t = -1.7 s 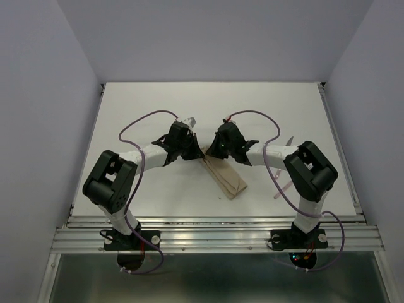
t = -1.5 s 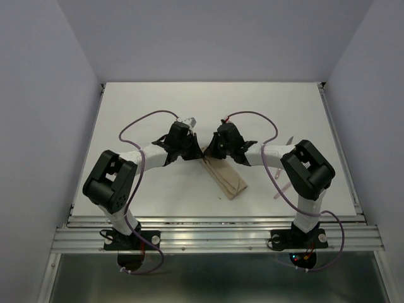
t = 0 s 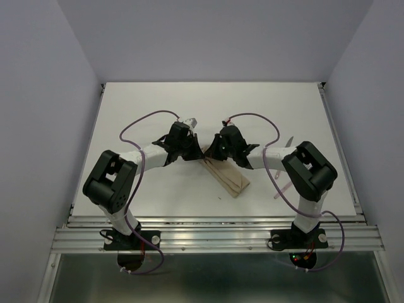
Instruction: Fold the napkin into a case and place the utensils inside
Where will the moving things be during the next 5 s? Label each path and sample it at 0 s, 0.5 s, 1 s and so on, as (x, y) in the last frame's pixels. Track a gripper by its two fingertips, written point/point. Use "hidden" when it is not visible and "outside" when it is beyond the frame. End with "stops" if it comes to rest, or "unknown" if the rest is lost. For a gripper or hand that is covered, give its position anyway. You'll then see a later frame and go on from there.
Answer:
robot's left gripper: (204, 156)/(204, 156) (205, 155)/(205, 155) (208, 152)/(208, 152) (212, 153)/(212, 153) (212, 154)/(212, 154) (212, 154)/(212, 154) (212, 153)/(212, 153) (212, 151)/(212, 151) (213, 148)/(213, 148) (213, 151)/(214, 151) (210, 144)/(217, 144)
robot's right gripper: (204, 154)/(204, 154) (201, 155)/(201, 155) (207, 154)/(207, 154) (214, 158)/(214, 158) (212, 158)/(212, 158) (212, 157)/(212, 157) (220, 148)/(220, 148) (215, 142)/(215, 142) (213, 145)/(213, 145) (214, 145)/(214, 145) (217, 143)/(217, 143)

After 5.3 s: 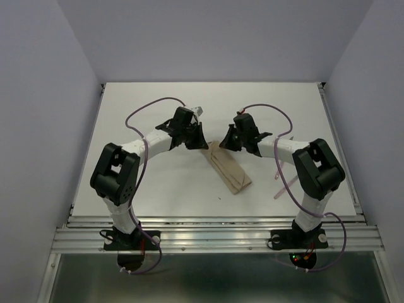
robot's left gripper: (208, 147)/(208, 147) (201, 157)/(201, 157) (203, 157)/(203, 157) (206, 152)/(206, 152) (189, 146)/(189, 146) (182, 148)/(182, 148) (182, 160)/(182, 160) (189, 164)/(189, 164) stops
robot's right gripper: (220, 145)/(220, 145) (217, 152)/(217, 152) (211, 153)/(211, 153) (221, 153)/(221, 153) (214, 168)/(225, 165) (211, 171)/(222, 168) (215, 171)/(215, 171) (210, 170)/(215, 169) (208, 179)/(218, 176) (211, 186)/(215, 184) (207, 183)/(219, 179)

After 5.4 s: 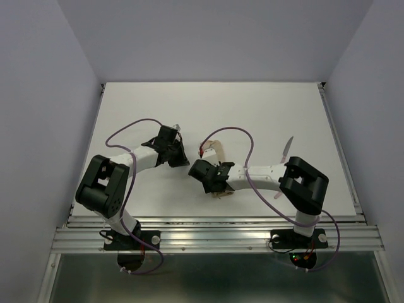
beige cloth napkin: (219, 169) (219, 168) (220, 168) (223, 167) (223, 167) (223, 167) (220, 167) (212, 168) (186, 169) (196, 164) (202, 165)
robot's left gripper: (189, 163)/(189, 163) (189, 163)/(189, 163) (189, 163)/(189, 163) (189, 163)/(189, 163) (189, 163)/(189, 163) (189, 163)/(189, 163) (189, 163)/(189, 163) (178, 154)/(178, 154) (160, 136)/(160, 136) (162, 140)/(162, 140) (167, 144)/(167, 144)
robot's right gripper: (210, 185)/(218, 182) (216, 182)/(217, 182) (212, 179)/(222, 174) (211, 175)/(219, 171) (210, 174)/(219, 170) (212, 172)/(220, 169) (215, 170)/(215, 170) (207, 170)/(207, 170) (186, 168)/(186, 168) (192, 163)/(192, 163) (201, 163)/(201, 163)

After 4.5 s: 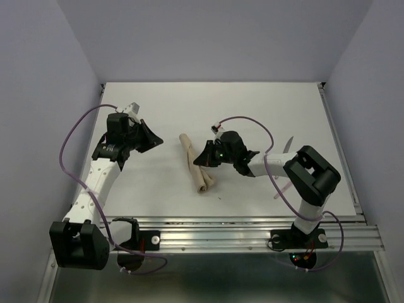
beige cloth napkin: (196, 164) (202, 165) (209, 162) (211, 162) (211, 162) (213, 161) (215, 160) stops
robot's left gripper: (162, 140)/(162, 140) (167, 145)/(167, 145) (182, 149)/(182, 149) (196, 142)/(196, 142) (196, 148)/(196, 148) (191, 147)/(191, 147) (196, 145)/(196, 145) (193, 150)/(193, 150) (190, 144)/(190, 144) (189, 146)/(189, 146) (190, 148)/(190, 148)
robot's right gripper: (192, 163)/(192, 163) (201, 163)/(201, 163) (214, 161)/(219, 162) (226, 160)/(226, 160) (223, 179)/(223, 179) (231, 173)/(231, 173) (226, 166)/(228, 166) (231, 168)/(233, 168) (234, 151)/(248, 150) (273, 161)/(290, 171) (260, 158)/(275, 167)

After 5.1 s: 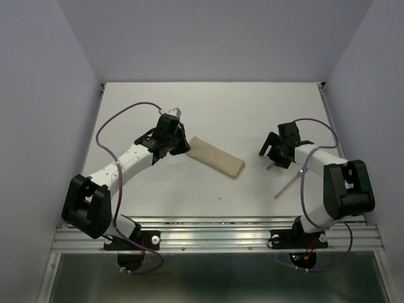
pink-handled knife: (284, 155) (283, 151) (283, 151) (282, 150) (276, 148) (269, 145) (268, 145) (264, 148) (256, 154) (247, 159) (241, 163)
robot's left gripper: (190, 148)/(190, 148) (189, 147)/(189, 147) (189, 147)/(189, 147) (190, 149)/(190, 149) (191, 151)/(191, 151) (191, 151)/(191, 151) (193, 155)/(193, 155) (194, 153)/(194, 153) (195, 145)/(195, 145) (195, 142)/(195, 142) (194, 141)/(194, 141)
robot's right gripper: (258, 155)/(273, 163) (249, 140)/(264, 146) (263, 139)/(281, 144) (269, 144)/(287, 148) (270, 141)/(277, 142) (265, 135)/(269, 136) (260, 138)/(268, 139) (265, 141)/(265, 141) (260, 144)/(260, 144) (241, 153)/(241, 153) (237, 159)/(237, 159)

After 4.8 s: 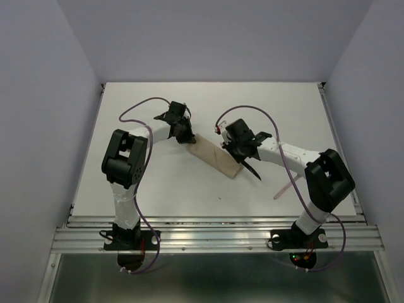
beige cloth napkin: (215, 156) (211, 154) (208, 153) (208, 153) (208, 152) (210, 153) (212, 153) stops
pink-handled knife: (242, 163) (240, 164) (236, 164) (233, 164) (229, 161) (224, 156) (221, 152) stops
robot's left gripper: (195, 141)/(195, 141) (189, 138)/(189, 138) (190, 138)/(190, 138) (190, 133)/(190, 133) (183, 132)/(183, 132) (187, 137)/(187, 137) (189, 138)/(189, 138) stops
robot's right gripper: (236, 156)/(236, 156) (235, 158)/(235, 158) (228, 158)/(228, 158) (225, 159)/(225, 159) (221, 156)/(221, 156) (215, 151)/(215, 151) (213, 148)/(213, 148) (211, 149)/(214, 145) (216, 149)/(220, 144) (225, 158)/(230, 152) (227, 156)/(230, 152)

